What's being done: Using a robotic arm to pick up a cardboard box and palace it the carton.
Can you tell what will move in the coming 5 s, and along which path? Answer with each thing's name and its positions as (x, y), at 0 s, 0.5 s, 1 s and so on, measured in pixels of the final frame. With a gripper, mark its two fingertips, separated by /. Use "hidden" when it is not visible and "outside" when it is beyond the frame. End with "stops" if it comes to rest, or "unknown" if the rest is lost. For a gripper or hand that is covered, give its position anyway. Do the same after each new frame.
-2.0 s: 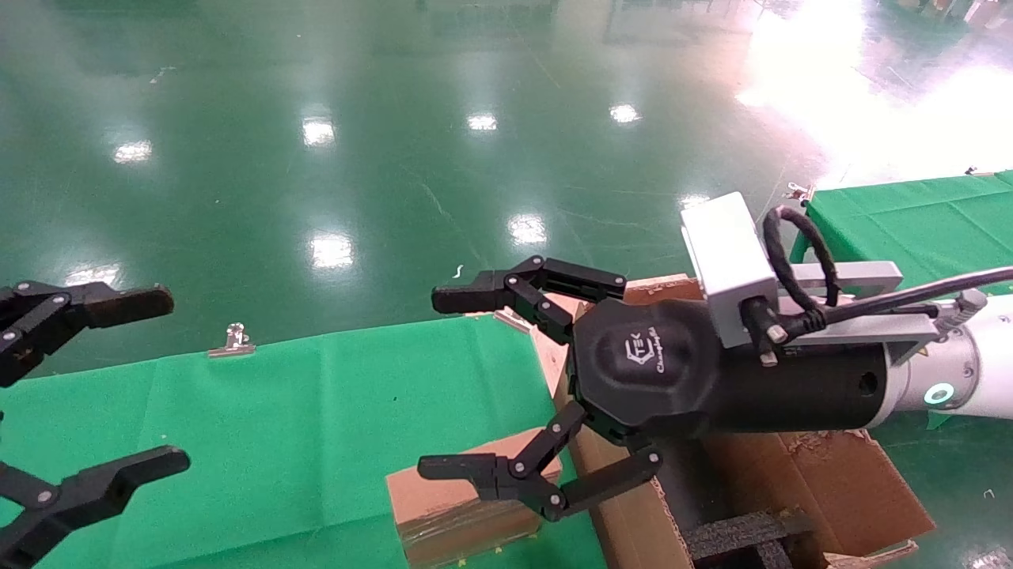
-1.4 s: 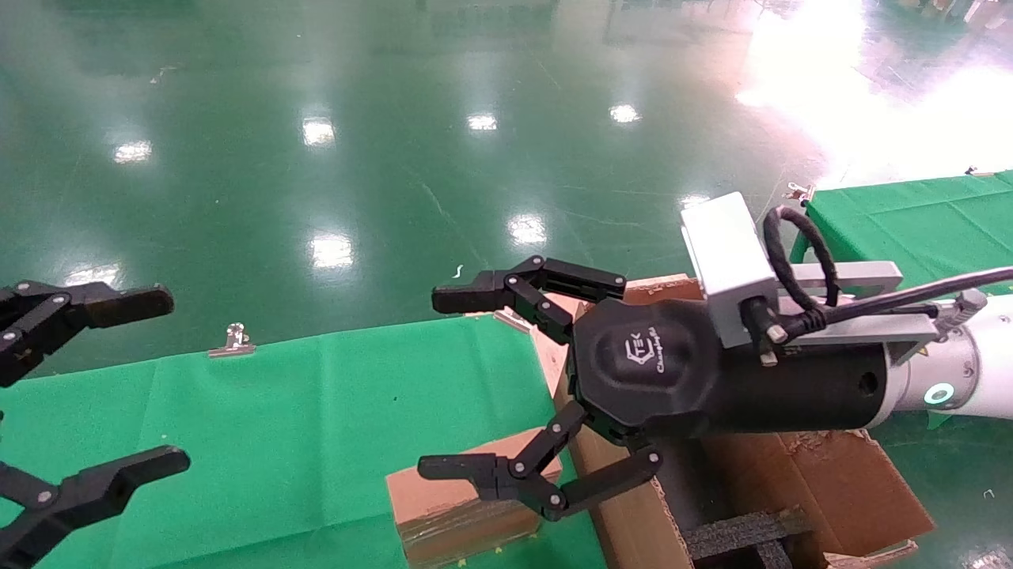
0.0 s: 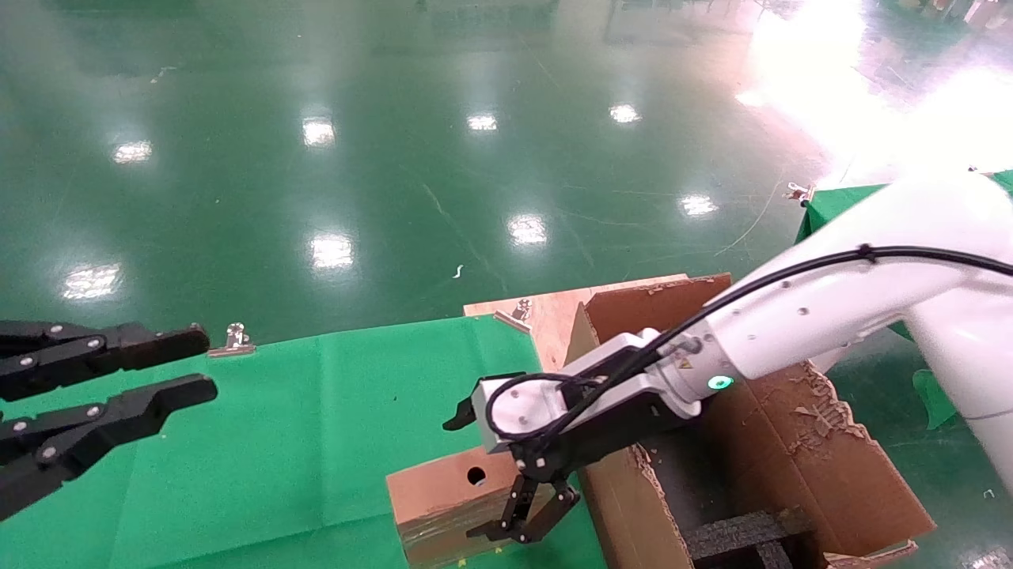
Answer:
small brown cardboard box: (470, 499) (470, 499) (470, 499) (469, 494) (467, 484) (456, 412) (480, 250) (555, 235) (742, 274) (793, 304) (802, 329)
robot's left gripper: (126, 399)/(118, 345) (128, 377)/(126, 363) (128, 385)/(123, 356) (121, 416)/(108, 333) (104, 446)/(87, 316) (96, 456)/(79, 312) stops
robot's right gripper: (474, 518)/(453, 435) (495, 507)/(464, 434) (500, 504)/(467, 435) (494, 500)/(467, 442) (485, 489)/(470, 457) (473, 412)/(466, 396) (496, 254)/(490, 237) (567, 229)/(562, 212) (761, 265)/(759, 249) (838, 311)/(837, 296) (822, 320)/(826, 309)

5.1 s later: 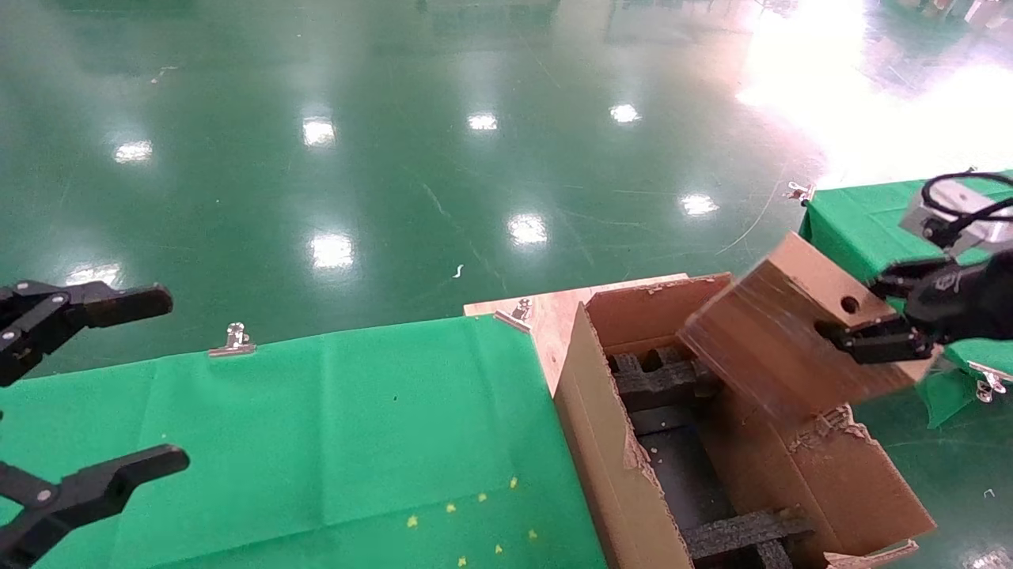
small brown cardboard box: (804, 333) (820, 348) (829, 367) (814, 400) (791, 406) (777, 421) (760, 431) (755, 440) (752, 443) (750, 446) (747, 450)
robot's right gripper: (823, 324)/(828, 314) (834, 334)/(842, 328) (836, 348)/(845, 343) (822, 374)/(831, 371) (802, 383)/(811, 380) (783, 397)/(791, 394) (759, 415)/(766, 411) (748, 432)/(755, 429) (743, 438)/(751, 434) (740, 429)/(756, 422) (733, 393)/(768, 378)

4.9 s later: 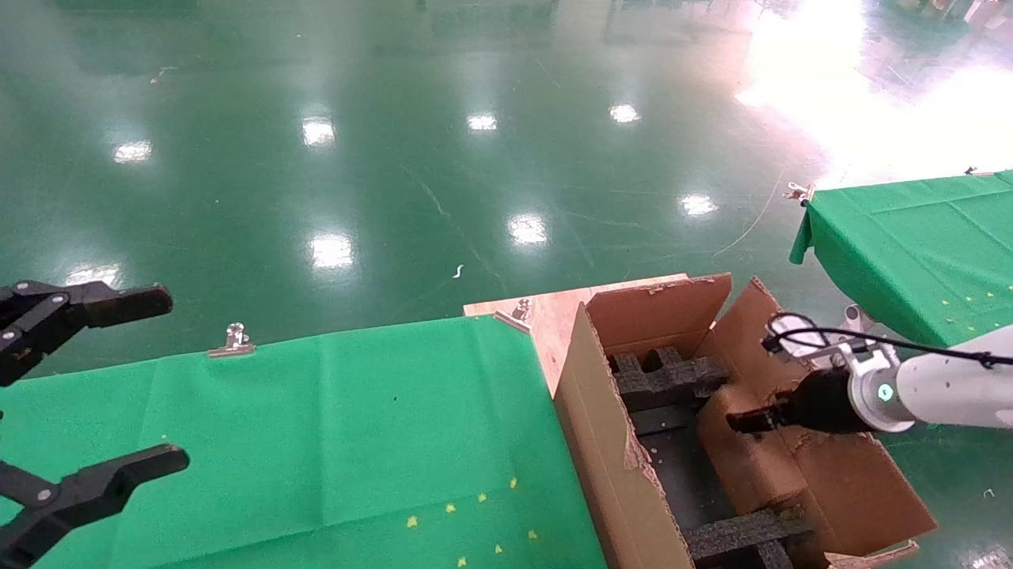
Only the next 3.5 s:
small brown cardboard box: (749, 449) (741, 453) (733, 457) stops
robot's right gripper: (736, 406)/(766, 393) (692, 321)/(734, 297) (634, 294)/(672, 252) (609, 302)/(644, 256) (536, 329)/(563, 270) (473, 366)/(493, 287) (439, 407)/(450, 300) (445, 438)/(450, 306)

